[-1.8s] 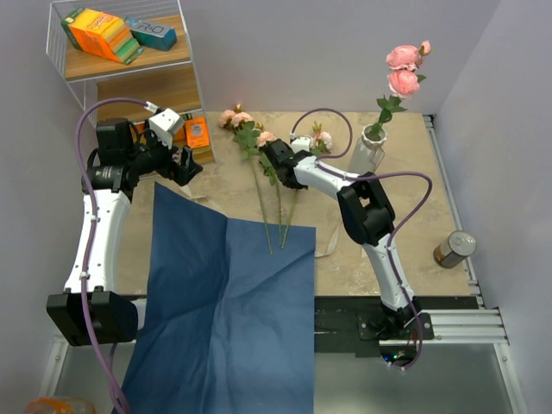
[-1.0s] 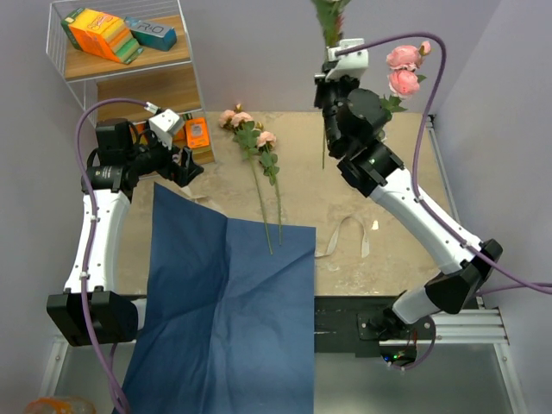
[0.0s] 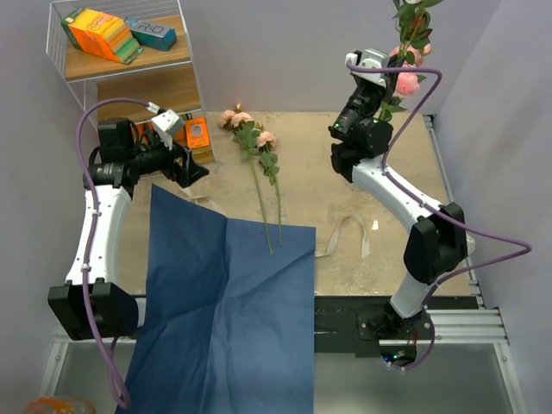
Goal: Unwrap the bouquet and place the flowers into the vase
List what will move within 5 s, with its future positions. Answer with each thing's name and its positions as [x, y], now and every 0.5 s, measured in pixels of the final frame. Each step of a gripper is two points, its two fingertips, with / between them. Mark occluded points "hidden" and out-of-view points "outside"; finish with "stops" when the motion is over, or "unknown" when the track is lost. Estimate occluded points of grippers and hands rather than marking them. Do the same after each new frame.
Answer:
pale pink rose stem: [404, 50] [395, 49] [386, 48] [379, 52] [378, 66] [404, 97] [405, 116] stops
robot's left gripper: [189, 152]/[208, 170] [192, 154]/[209, 172] [191, 156]/[207, 175] [189, 160]/[204, 179] [182, 162]/[197, 182] [178, 160]/[192, 181] [179, 158]/[192, 180] [171, 146]/[189, 168] [167, 144]/[187, 163] [164, 146]/[185, 164] [163, 152]/[184, 171]
robot's right gripper: [401, 54]/[402, 54] [378, 59]/[378, 59] [384, 45]/[385, 45] [374, 64]/[375, 64] [376, 82]/[379, 83] [376, 78]/[402, 90] [376, 62]/[416, 75] [297, 69]/[342, 64] [271, 178]/[288, 172] [275, 173]/[285, 171] [272, 175]/[280, 174]

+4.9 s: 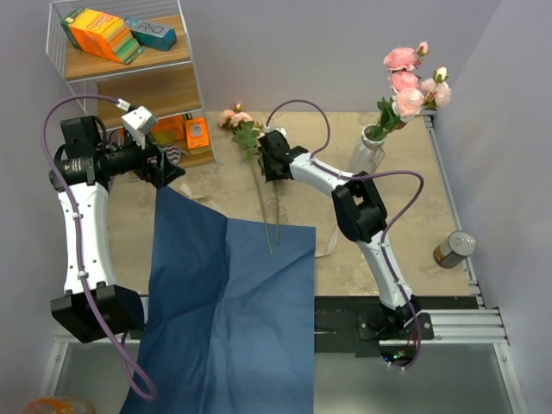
peach rose stem: [273, 179] [277, 175] [302, 109] [312, 95] [302, 147] [293, 197] [288, 218] [287, 218] [287, 219] [287, 218] [274, 123]
robot's right gripper: [272, 176]/[282, 175] [276, 174]/[276, 174] [295, 104]/[296, 104] [340, 61]/[340, 61] [285, 185]/[285, 185] [284, 212]/[303, 201] [282, 213]/[299, 202] [286, 213]/[290, 211] [282, 216]/[293, 209] [287, 211]/[287, 211] [280, 127]/[280, 127]

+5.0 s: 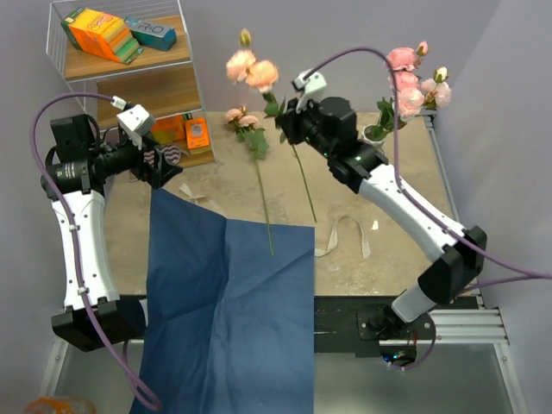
peach rose stem: [273, 116] [330, 69] [362, 58] [377, 55] [379, 58] [367, 69] [356, 86] [366, 85] stops
robot's left gripper: [160, 145]/[182, 167] [159, 141]/[181, 164] [160, 140]/[182, 163] [163, 142]/[184, 164] [162, 141]/[183, 165] [162, 138]/[182, 164] [162, 137]/[182, 163] [158, 131]/[180, 156] [159, 135]/[180, 158] [162, 140]/[182, 164] [163, 144]/[183, 167]
robot's right gripper: [281, 118]/[281, 118] [338, 49]/[339, 49] [369, 42]/[370, 42] [383, 29]/[384, 29] [388, 41]/[389, 41] [368, 70]/[382, 72] [369, 78]/[396, 84] [322, 55]/[362, 58] [242, 167]/[263, 155] [252, 158]/[272, 151] [246, 163]/[263, 158]

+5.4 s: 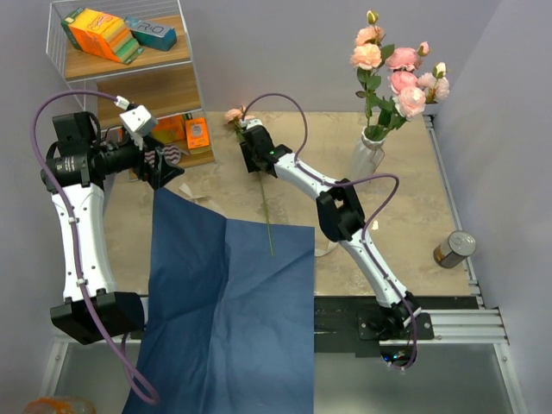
long peach rose stem: [255, 165] [270, 176] [284, 187] [282, 186] [277, 159] [327, 91] [384, 48] [394, 50] [404, 51] [394, 63] [378, 77]
robot's right gripper: [252, 164]/[263, 161] [273, 169]/[275, 168] [288, 183]/[291, 182] [281, 181]/[285, 180] [280, 173]/[280, 173] [318, 50]/[319, 50] [413, 14]/[414, 14] [423, 24]/[423, 24] [418, 33]/[419, 33] [408, 62]/[409, 62] [370, 75]/[390, 76]

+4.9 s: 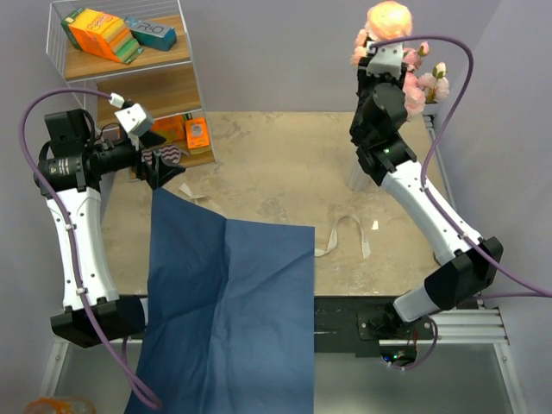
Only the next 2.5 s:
long peach rose stem: [380, 76] [372, 79] [371, 90] [368, 102] stops
robot's left gripper: [166, 139]/[185, 166] [165, 139]/[185, 167] [164, 137]/[184, 166] [165, 140]/[185, 168] [174, 160]/[192, 183] [187, 165]/[205, 190]
robot's right gripper: [379, 67]/[396, 69] [371, 100]/[403, 104] [395, 92]/[413, 97] [397, 94]/[431, 108] [367, 150]/[400, 154] [352, 169]/[382, 168]

